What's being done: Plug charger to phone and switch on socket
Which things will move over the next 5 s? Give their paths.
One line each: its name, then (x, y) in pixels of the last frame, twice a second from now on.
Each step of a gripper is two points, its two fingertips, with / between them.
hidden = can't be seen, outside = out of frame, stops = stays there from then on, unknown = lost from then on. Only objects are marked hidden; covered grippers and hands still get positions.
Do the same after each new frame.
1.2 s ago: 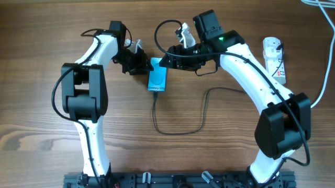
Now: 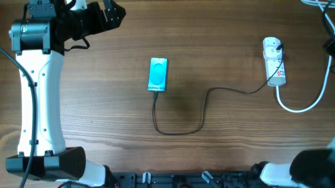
robot's right gripper: (330, 41)/(330, 41) (296, 59)/(296, 59) (288, 57)/(288, 57) (281, 58)/(281, 58) (279, 61)/(280, 61) (324, 48)/(324, 49) (244, 59)/(245, 59) (285, 92)/(286, 92) (235, 87)/(250, 99) (223, 95)/(246, 95) (228, 100)/(254, 95)

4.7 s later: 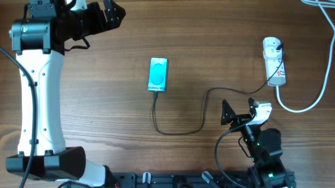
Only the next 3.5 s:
robot's left gripper: (100, 21)/(125, 13) (100, 21)/(125, 13) (100, 21)/(125, 13) (94, 71)/(120, 66) (93, 88)/(120, 90) (91, 94)/(120, 97) (94, 98)/(121, 101) (94, 98)/(121, 101)
robot's right gripper: (224, 101)/(248, 99) (228, 100)/(255, 95) stops

